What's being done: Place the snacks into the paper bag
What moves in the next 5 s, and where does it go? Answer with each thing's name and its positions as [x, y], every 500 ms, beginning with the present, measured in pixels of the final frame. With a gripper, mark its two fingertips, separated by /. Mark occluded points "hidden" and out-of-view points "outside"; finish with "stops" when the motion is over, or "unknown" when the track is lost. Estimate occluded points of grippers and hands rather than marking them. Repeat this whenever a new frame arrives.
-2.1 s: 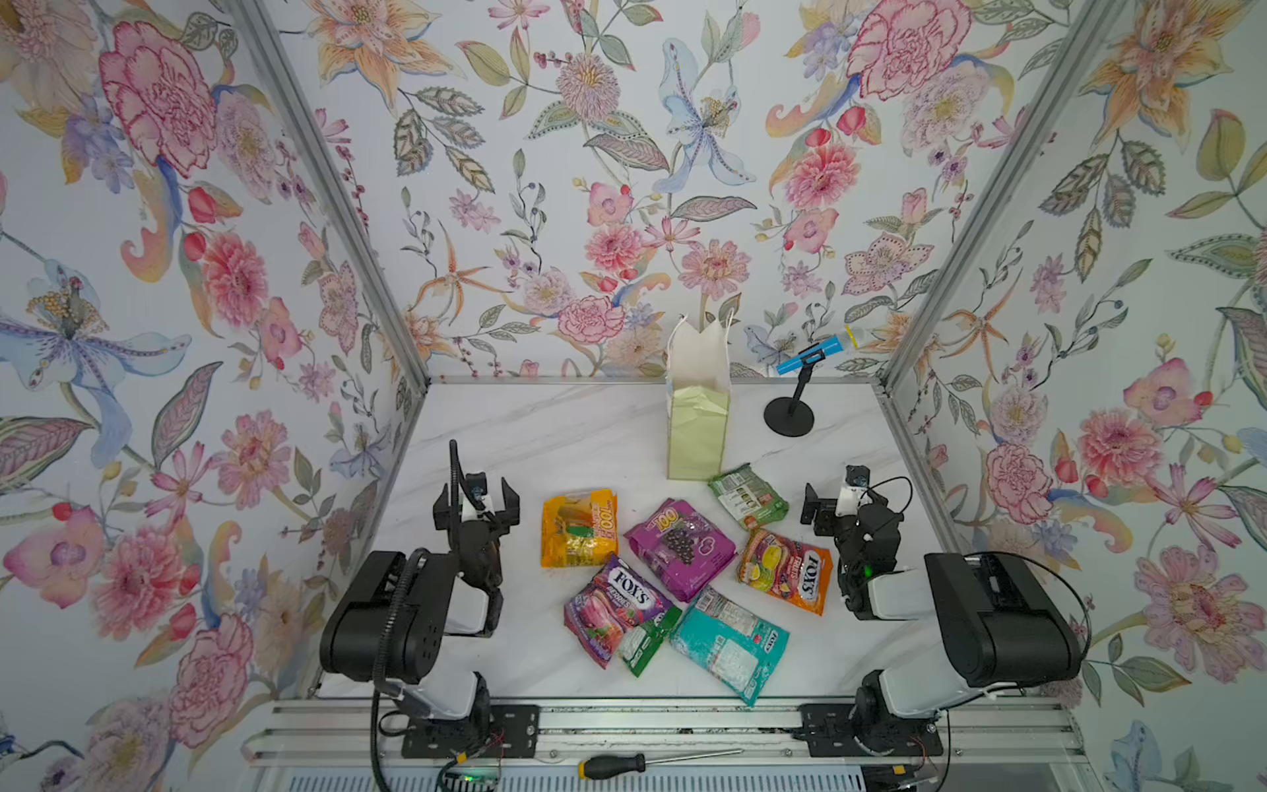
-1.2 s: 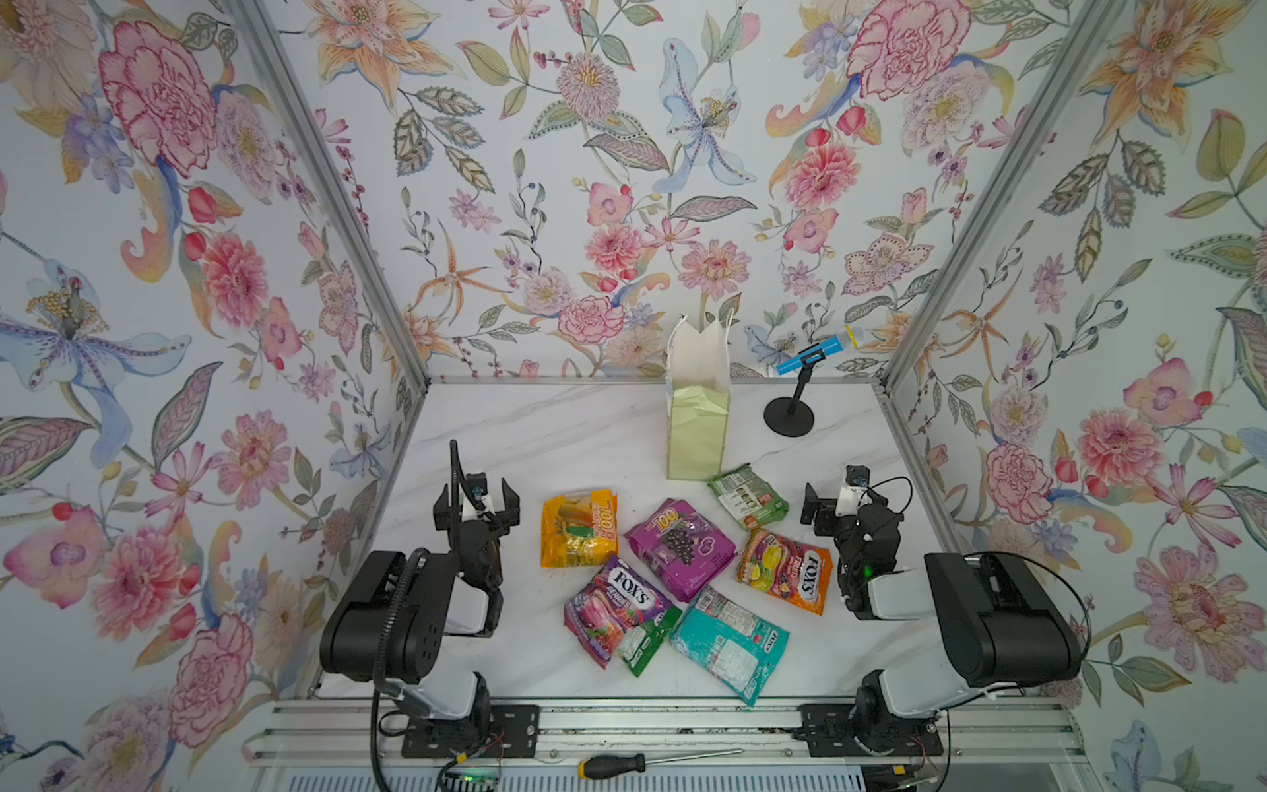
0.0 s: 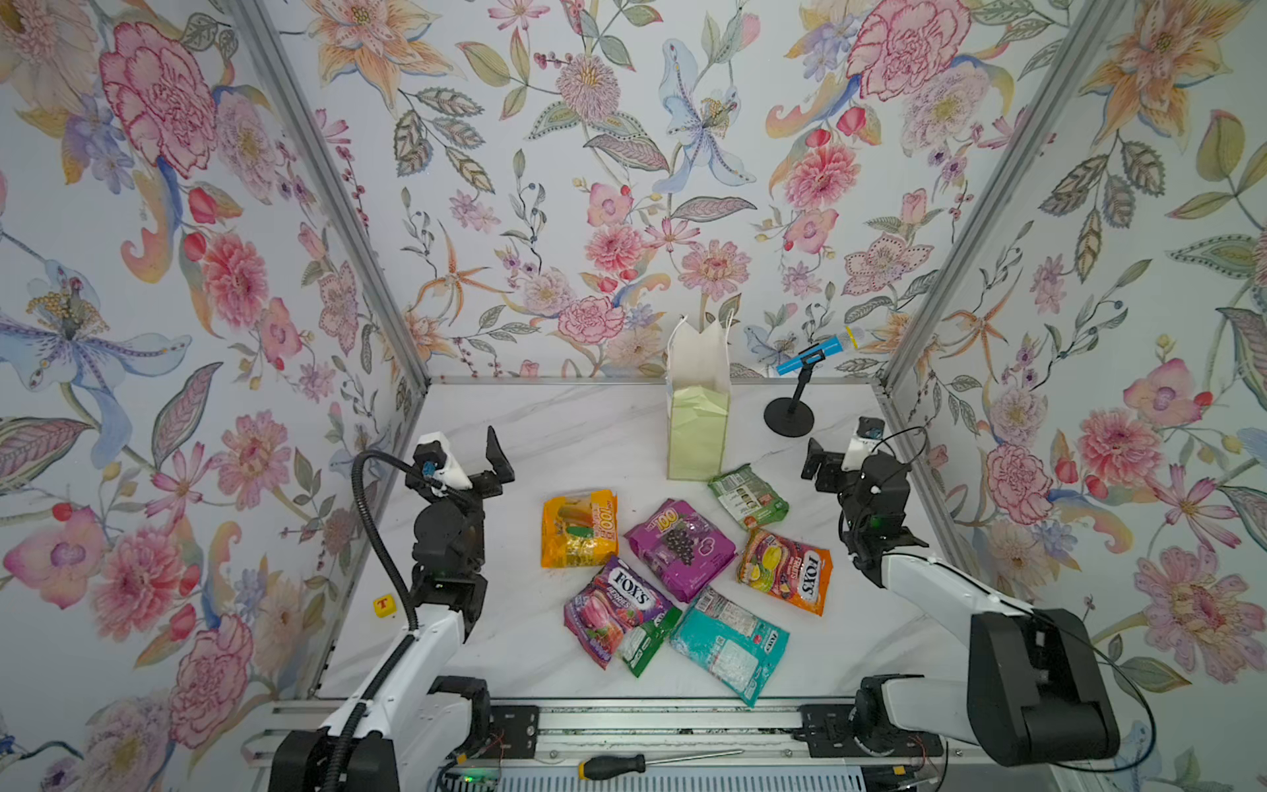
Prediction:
pale green paper bag: [697, 400] [697, 400] [697, 400] [697, 400] [697, 400] [696, 400] [694, 400] [691, 400] [687, 395] [671, 391] [643, 401]
robot's left gripper: [434, 442]/[492, 429] [510, 359]/[560, 359] [627, 324]/[674, 338] [652, 352]/[692, 367] [653, 351]/[685, 361] [651, 360]/[680, 368] [661, 363]/[675, 366] [667, 364]/[672, 365] [666, 357]/[667, 358] [647, 343]/[649, 343] [609, 367]/[611, 368]
robot's right gripper: [813, 441]/[865, 447] [809, 437]/[851, 456] [788, 455]/[829, 471] [777, 463]/[818, 476] [769, 466]/[810, 477] [761, 468]/[801, 477] [759, 470]/[799, 479] [758, 470]/[798, 479] [758, 470]/[798, 479] [760, 468]/[799, 480] [777, 502]/[811, 519]

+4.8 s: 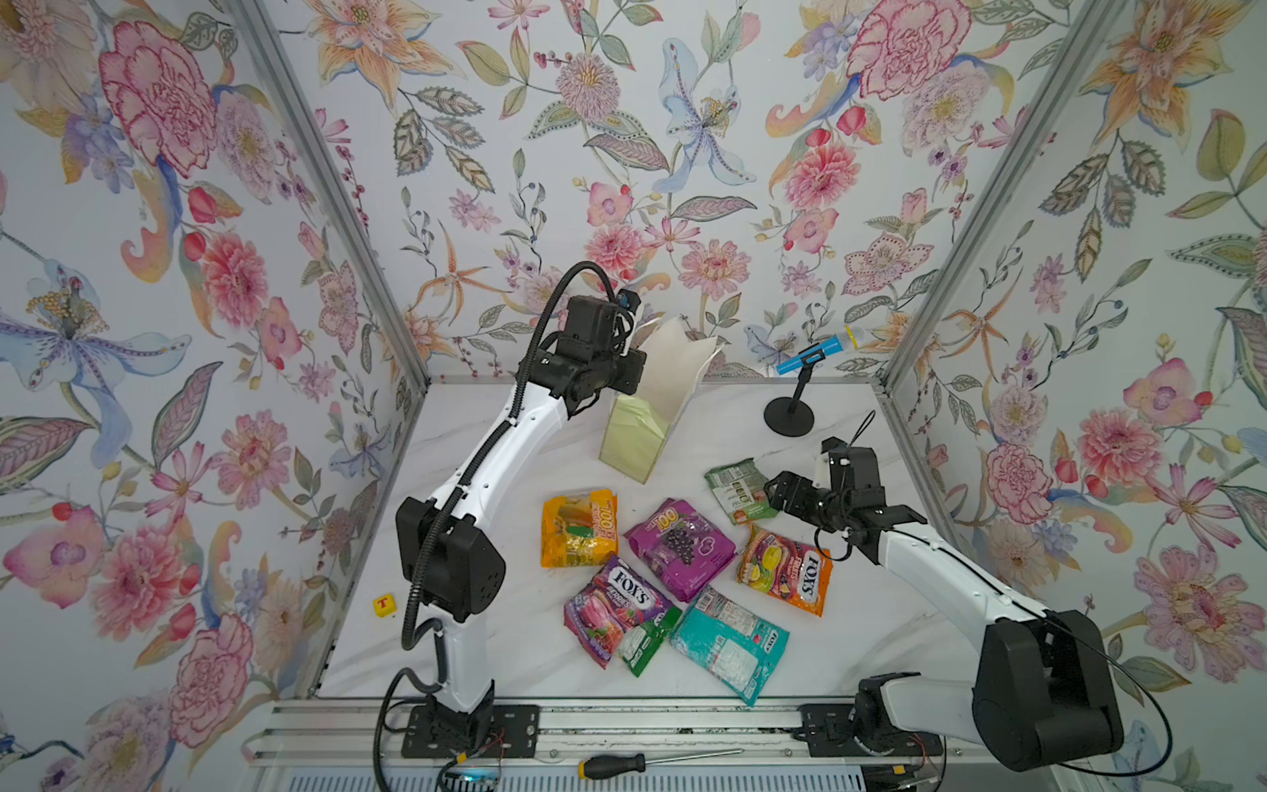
pale green paper bag: [655, 398] [620, 407] [626, 416] stops
orange Fox's candy packet: [784, 568] [784, 568] [784, 568] [782, 566] [778, 552] [798, 485] [705, 400] [632, 347] [612, 333] [636, 341] [622, 388]
robot's left gripper: [631, 359]/[632, 360] [593, 374]/[594, 374] [592, 383]/[593, 383] stops
robot's right gripper: [766, 487]/[802, 502] [790, 534]/[823, 557] [798, 578]/[829, 607] [793, 582]/[811, 604] [808, 573]/[808, 574] [789, 476]/[790, 476] [706, 392]/[707, 392] [633, 330]/[634, 330] [611, 310]/[611, 310] [632, 319]/[633, 319] [621, 364]/[622, 363]

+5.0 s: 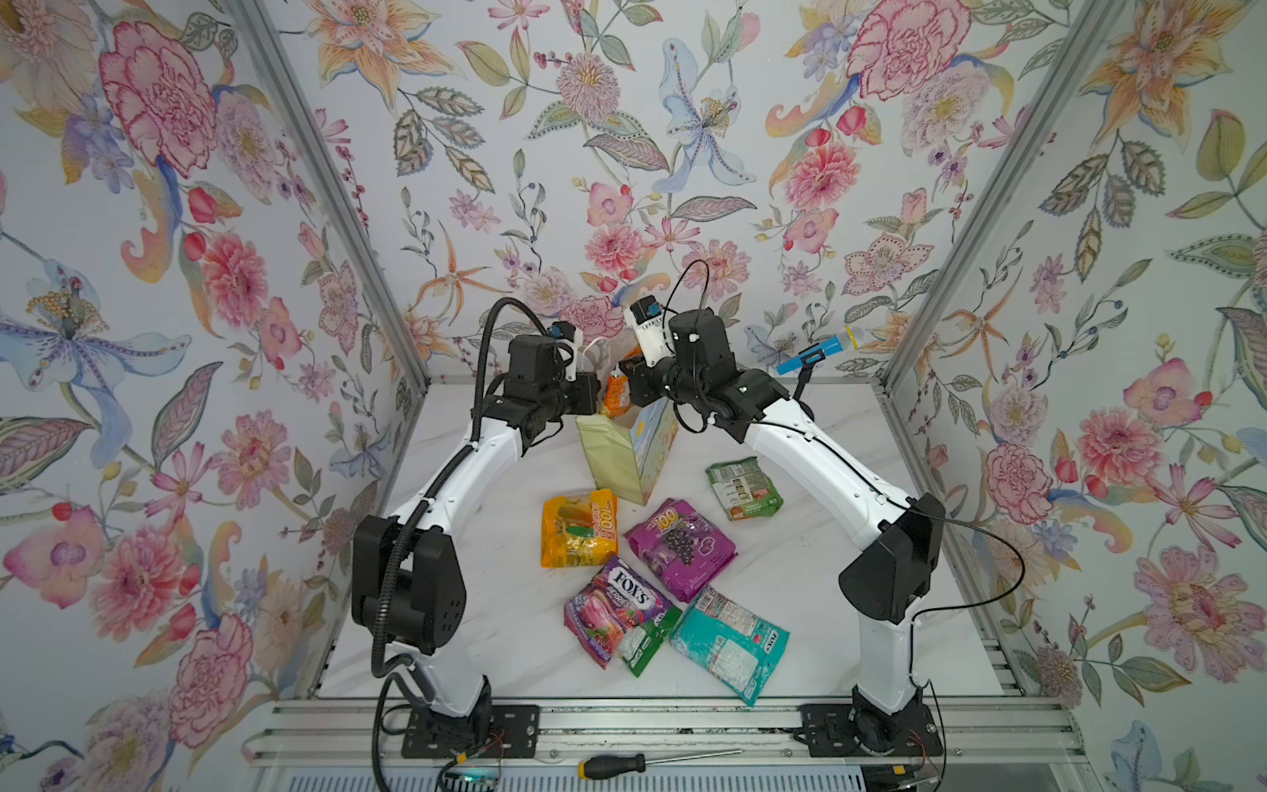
small green snack packet: [742, 487] [742, 487] [742, 487] [742, 487] [742, 487] [742, 487] [740, 487] [738, 482] [726, 456] [698, 408] [671, 360]
robot's right gripper: [621, 364]/[622, 363] [636, 377]/[637, 376] [637, 383]/[653, 377] [709, 377]/[733, 373] [782, 477]/[800, 489] [782, 504]/[796, 519] [774, 499]/[786, 513] [770, 501]/[770, 502] [772, 456]/[772, 456] [764, 396]/[764, 396] [683, 344]/[684, 344]

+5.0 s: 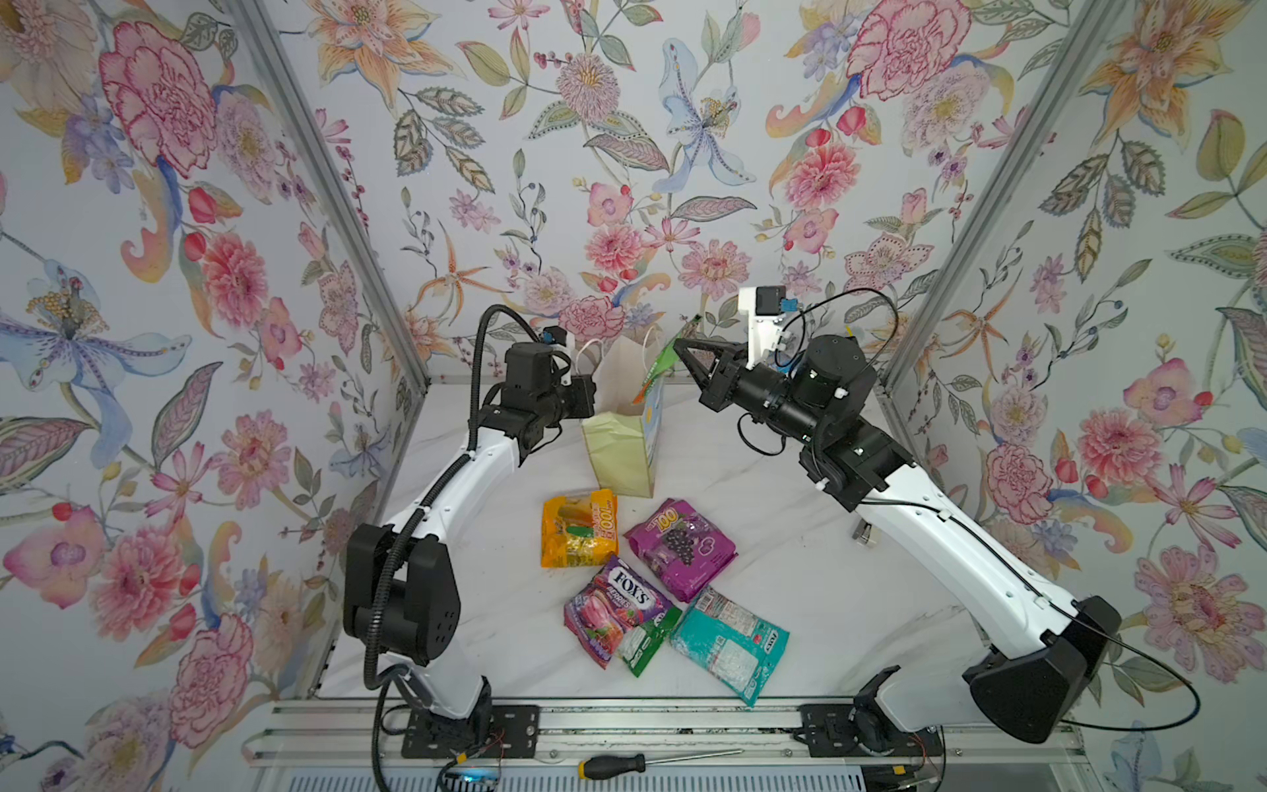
small green snack packet: [661, 362] [650, 368] [638, 373] [627, 379] [619, 398] [623, 397] [622, 381] [617, 387] [614, 392] hidden hidden
robot's right gripper: [676, 343]/[677, 343] [606, 338]/[606, 337] [632, 335]/[632, 335] [633, 355]/[634, 355] [618, 367]/[619, 367] [622, 364]/[623, 364] [628, 353]/[629, 353] [611, 356]/[612, 356] [611, 366]/[612, 365] [621, 365]/[639, 364] [674, 427]/[695, 425]

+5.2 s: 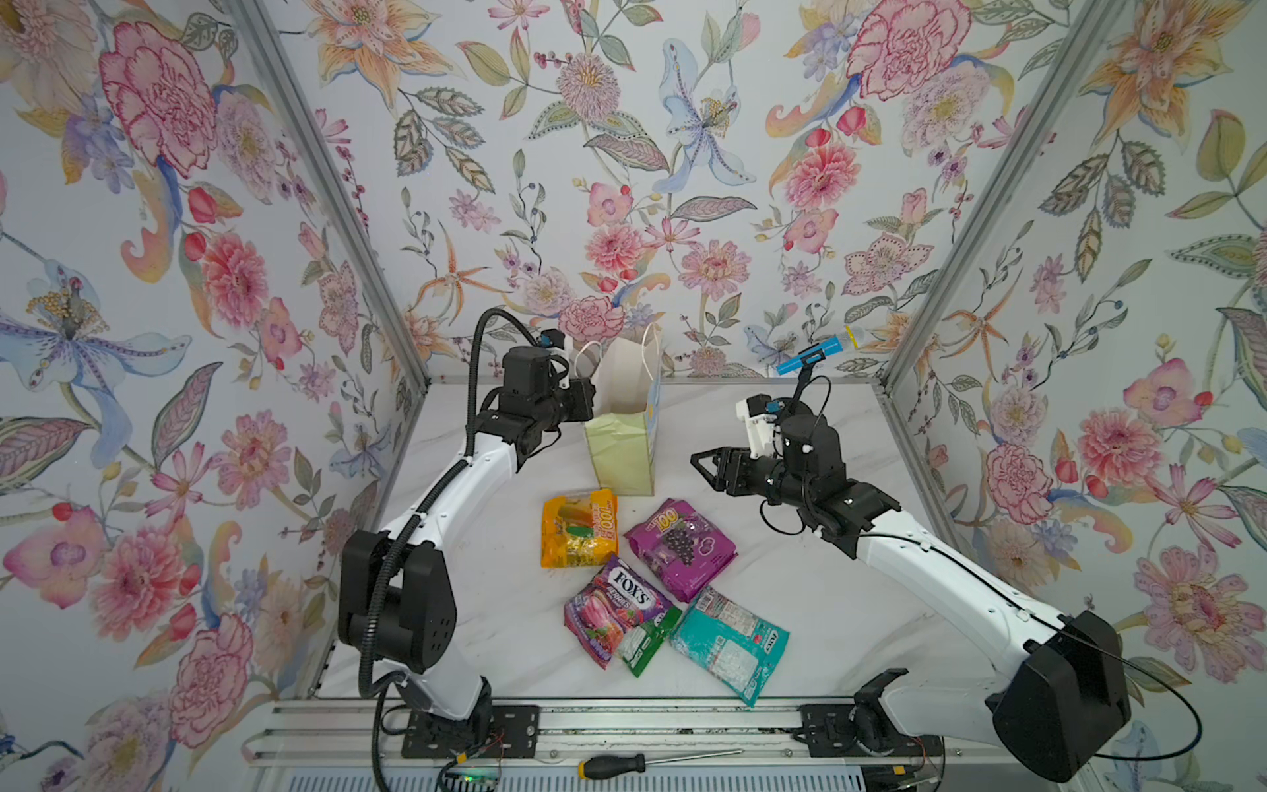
teal snack packet: [729, 642] [729, 642] [729, 642] [729, 642] [729, 642] [729, 639] [739, 602] [776, 499] [729, 375] [698, 338] [680, 351]
robot's right gripper: [691, 459]/[712, 459] [682, 496]/[702, 500] [687, 535]/[708, 538] [760, 608]/[783, 619] [773, 638]/[795, 655] [763, 629]/[770, 637] [765, 580]/[766, 580] [782, 471]/[783, 471] [738, 338]/[739, 338] [671, 272]/[672, 272] [640, 298]/[640, 298]

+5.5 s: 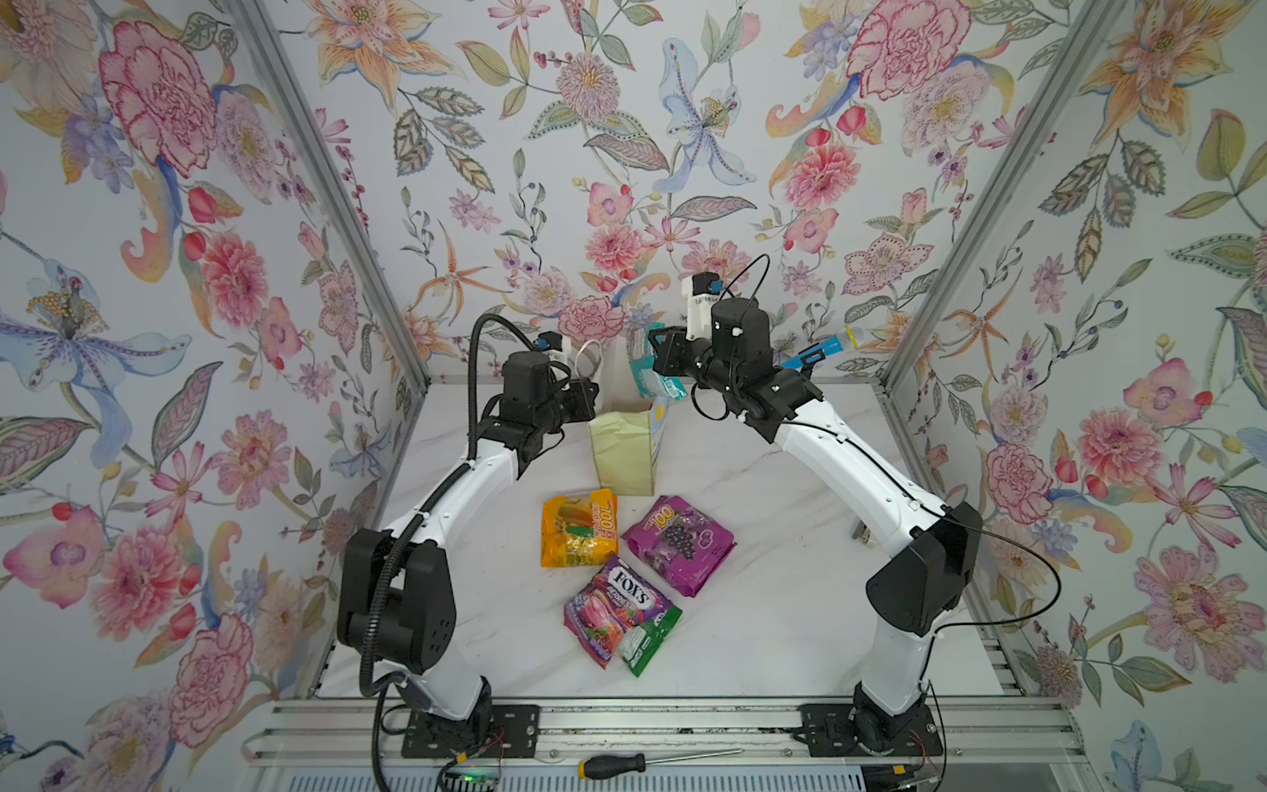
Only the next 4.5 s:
teal snack packet: [661, 364] [653, 359] [642, 368] [632, 379] [635, 389] stops
robot's right gripper: [650, 334]/[651, 334] [646, 327]/[647, 327] [635, 346]/[635, 346] [615, 347]/[615, 347] [609, 348]/[614, 349] [641, 331]/[659, 335] [688, 448]/[705, 450] [649, 557]/[667, 557] [641, 592]/[659, 593] [649, 603]/[667, 605]

